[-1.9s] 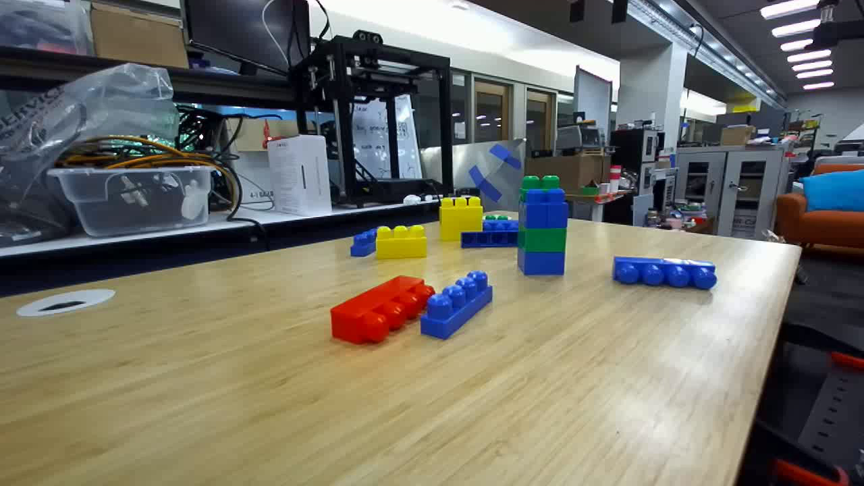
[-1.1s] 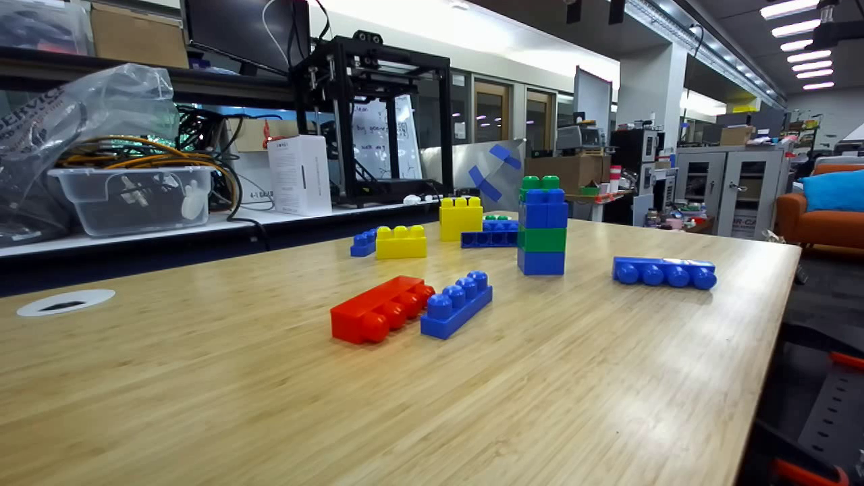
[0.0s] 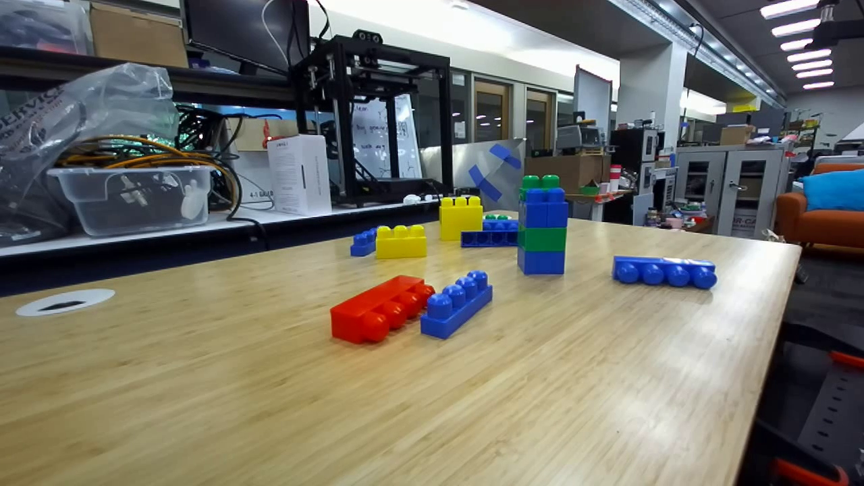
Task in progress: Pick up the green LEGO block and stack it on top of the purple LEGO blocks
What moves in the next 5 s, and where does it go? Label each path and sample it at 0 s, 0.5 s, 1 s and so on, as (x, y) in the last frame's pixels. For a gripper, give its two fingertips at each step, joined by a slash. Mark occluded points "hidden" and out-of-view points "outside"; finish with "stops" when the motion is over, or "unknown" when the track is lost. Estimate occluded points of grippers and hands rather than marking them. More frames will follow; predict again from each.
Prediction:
gripper: outside outside (553, 45)/(512, 46) (509, 138)/(475, 142) (498, 157)/(465, 160) (499, 169)/(466, 172) (505, 167)/(471, 171) (511, 187)/(477, 192) (515, 197)/(482, 202) (513, 211)/(480, 215) (508, 220)/(475, 222)

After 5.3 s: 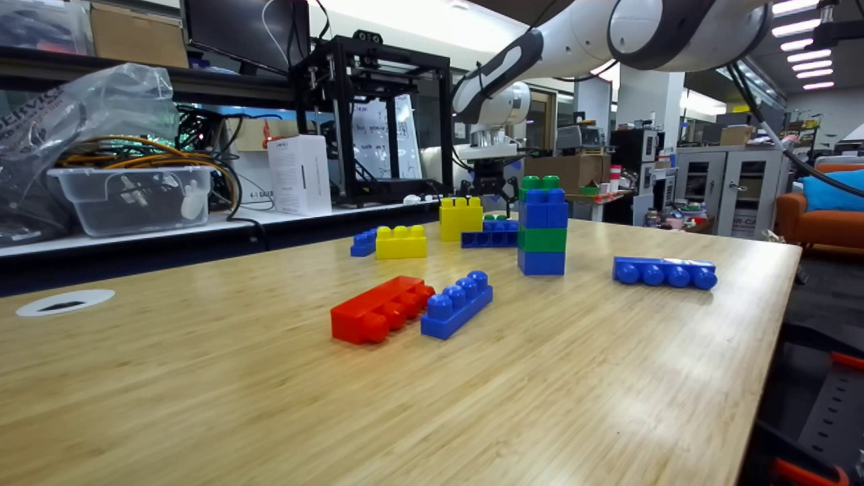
gripper: (508, 219)/(475, 220) (509, 218)/(476, 219) (508, 206)/(475, 207) (513, 145)/(479, 147) (544, 145)/(510, 154) (558, 169)/(524, 178) (536, 194)/(500, 200) (531, 205)/(495, 209) (521, 208)/(486, 210) stops

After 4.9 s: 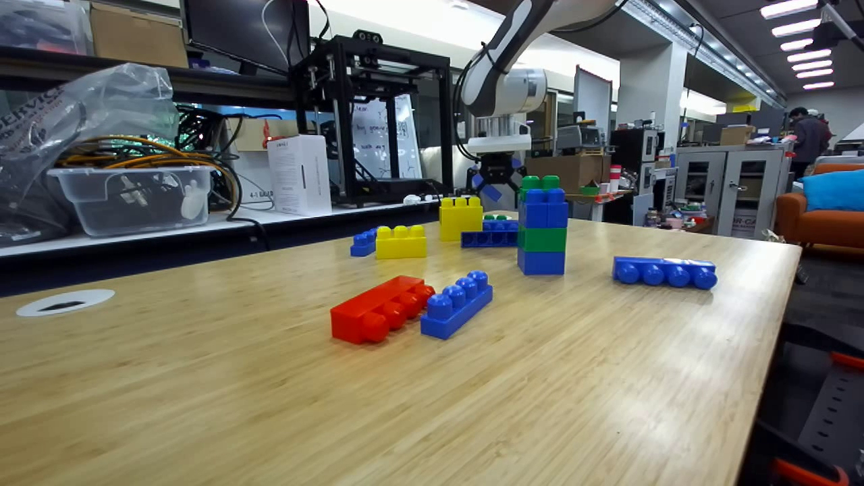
green LEGO block: (497, 225) (497, 225) (497, 225) (497, 225) (497, 225) (496, 225) (487, 186) (491, 133) (513, 84) (538, 78) (566, 100)
gripper: (515, 208)/(481, 209) (514, 209)/(480, 210) (515, 216)/(481, 217) (513, 220)/(480, 221) (513, 223)/(479, 223) (508, 227)/(483, 227) (499, 205)/(476, 204) (496, 125)/(470, 125) (524, 85)/(495, 86) (552, 83)/(521, 84) (582, 105)/(547, 106)

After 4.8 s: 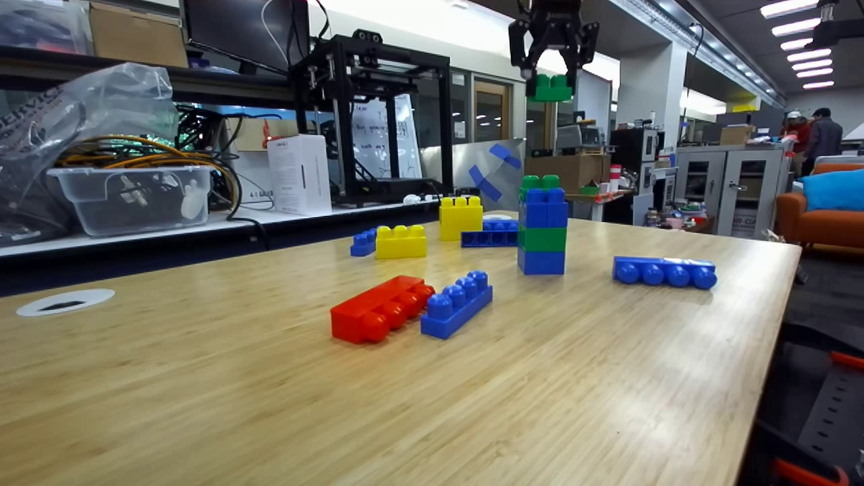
green LEGO block: (551, 89) (589, 117) (588, 127) (586, 130) (585, 130) (578, 131) (566, 143) (557, 161) (554, 169) (549, 176) (545, 182)
gripper: (566, 96)/(533, 97) (605, 121)/(569, 123) (610, 137)/(570, 139) (604, 136)/(564, 137) (604, 136)/(564, 137) (597, 135)/(556, 136) (585, 150)/(543, 153) (575, 167)/(534, 170) (573, 175)/(533, 179) (569, 181)/(529, 184) (565, 187)/(526, 190)

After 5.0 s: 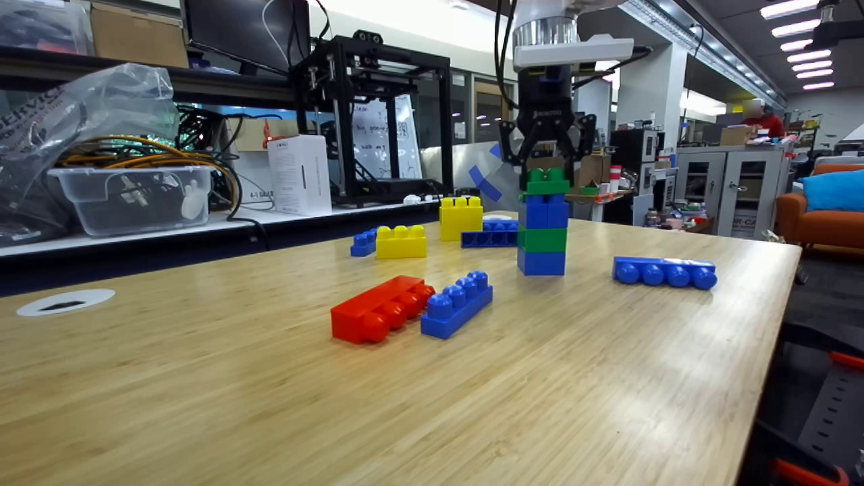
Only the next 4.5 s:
gripper: (565, 187)/(526, 190) (564, 191)/(524, 194) (557, 195)/(519, 197) (555, 195)/(516, 197) (561, 183)/(509, 187) (556, 151)/(504, 154) (553, 116)/(504, 120) (544, 86)/(501, 89) (531, 64)/(494, 64) (513, 62)/(477, 58)

